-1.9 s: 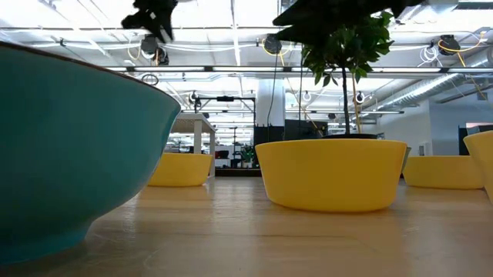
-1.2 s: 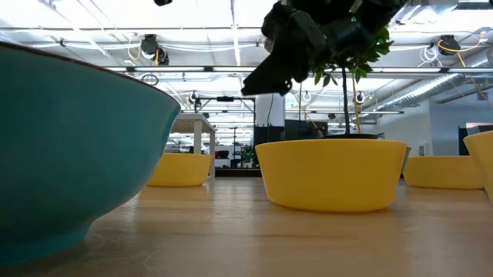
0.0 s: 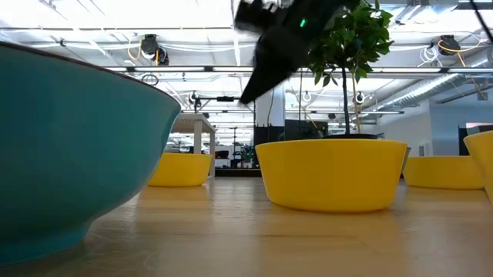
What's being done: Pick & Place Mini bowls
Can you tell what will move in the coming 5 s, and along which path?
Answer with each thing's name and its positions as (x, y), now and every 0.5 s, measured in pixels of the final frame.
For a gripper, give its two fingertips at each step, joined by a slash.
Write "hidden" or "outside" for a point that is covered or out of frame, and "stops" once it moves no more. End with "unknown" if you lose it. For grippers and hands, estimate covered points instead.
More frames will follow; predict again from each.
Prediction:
yellow plastic bowl: (178, 170) (178, 170) (178, 170) (182, 158) (196, 110) (196, 105) (196, 100) (190, 102) (191, 102) (189, 109) (186, 111)
robot's left gripper: outside (161, 50)/(160, 39) (175, 129)/(165, 127) (164, 174)/(161, 176) (214, 70)/(214, 70) (219, 69)/(219, 69) (209, 97)/(210, 97) (196, 103)/(197, 103) (197, 104)/(197, 104) (196, 104)/(198, 104) (202, 93)/(206, 92)
robot's right gripper: (242, 104)/(243, 104) (298, 15)/(301, 21) outside/(337, 3) outside outside outside outside outside outside stops

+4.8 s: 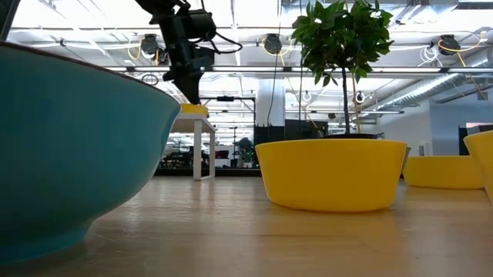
teal ceramic bowl: (71, 146) (71, 146) (71, 146) (71, 146) (71, 146) (76, 143) (86, 154) (110, 148) (173, 107) (209, 48) (170, 58)
robot's left gripper: (197, 104)/(198, 103) (226, 69)/(231, 63) (205, 43)/(208, 28) outside outside outside outside (85, 143)/(83, 143) (173, 59)/(173, 59) (216, 17)/(216, 16) (178, 41)/(178, 41)
robot's right gripper: outside outside outside/(326, 1) outside outside (327, 7)/(329, 11) (331, 38)/(332, 40) (329, 30)/(331, 33) (343, 13)/(344, 18) (346, 9)/(347, 14) (346, 8)/(347, 13)

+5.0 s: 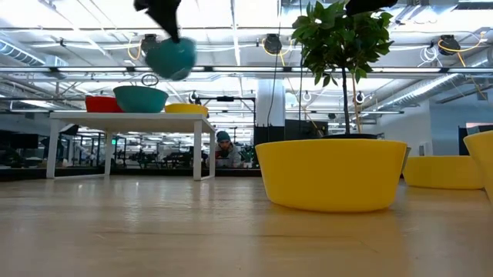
teal ceramic bowl: (170, 58) (146, 72) (142, 80) (142, 82) (142, 87) (141, 98) stops
robot's left gripper: (178, 41)/(178, 41) (154, 60)/(154, 60) (151, 70)/(151, 70) (150, 71)/(151, 72) (149, 71)/(152, 71) (168, 68)/(178, 66) (229, 33)/(239, 18) (246, 42)/(256, 23) (202, 55)/(211, 35) (214, 28)/(204, 8) (263, 125)/(239, 130)
robot's right gripper: (346, 8)/(347, 13) (345, 7)/(346, 11) outside/(341, 2) outside/(341, 2) outside/(341, 3) outside/(339, 1) (337, 0)/(337, 3) (353, 20)/(352, 25) (345, 26)/(342, 36) outside/(352, 8) outside

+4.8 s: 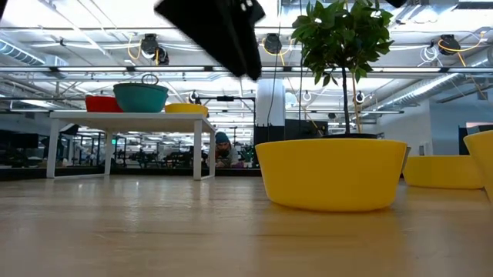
yellow plastic bowl: (331, 175) (326, 170) (256, 150) (231, 65) (209, 69) (187, 94) (182, 96) (183, 98) stops
robot's left gripper: (259, 79)/(243, 74) (283, 147)/(253, 161) (219, 167)/(218, 167) (247, 45)/(247, 45) (210, 69)/(210, 69) (200, 94)/(200, 94) (194, 97)/(194, 97) (192, 96)/(195, 96) (210, 72)/(218, 68) (242, 59)/(246, 50) (241, 48)/(245, 36)
robot's right gripper: outside outside outside outside (331, 3)/(331, 12) (324, 20)/(327, 26) (323, 27)/(327, 33) (323, 27)/(327, 33) (325, 30)/(329, 35) (357, 49)/(355, 55) (469, 72)/(459, 87)

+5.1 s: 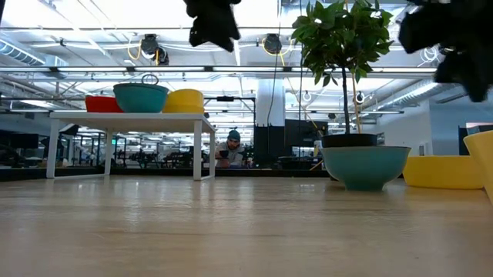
red plastic bowl: hidden hidden hidden hidden (384, 125) (323, 141) (248, 161) (221, 162) (207, 163) (221, 169) (217, 166)
teal ceramic bowl: (366, 167) (366, 167) (366, 167) (355, 167) (345, 168) (341, 168) stops
robot's left gripper: (235, 50)/(238, 38) (208, 53)/(209, 41) (207, 51)/(208, 39) (205, 52)/(207, 39) (195, 42)/(198, 30) (173, 1)/outside outside outside (182, 33)/(176, 14) (190, 113)/(162, 107) (202, 161)/(186, 164)
robot's right gripper: outside/(481, 96) outside outside outside (434, 100)/(434, 100) (270, 130)/(270, 130) (215, 127)/(217, 130) (229, 65)/(235, 84) outside outside outside

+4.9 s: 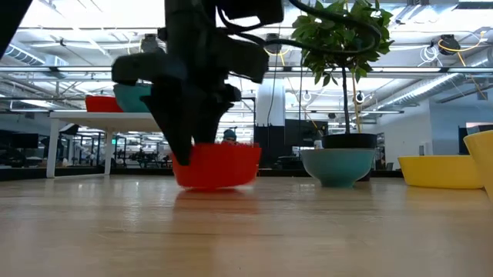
red plastic bowl: (216, 165) (221, 170) (210, 139) (189, 64) (146, 53) (116, 72) (112, 86) (112, 96) (110, 98) (109, 101) (109, 103)
robot's left gripper: (201, 158)/(181, 162) (201, 161)/(200, 161) (195, 122)/(194, 122) (205, 24)/(205, 24) (155, 48)/(156, 48) (135, 66)/(136, 66) (132, 83)/(133, 83) (132, 92)/(134, 93) (131, 92)/(133, 93) (124, 91)/(134, 94) (166, 75)/(175, 71)

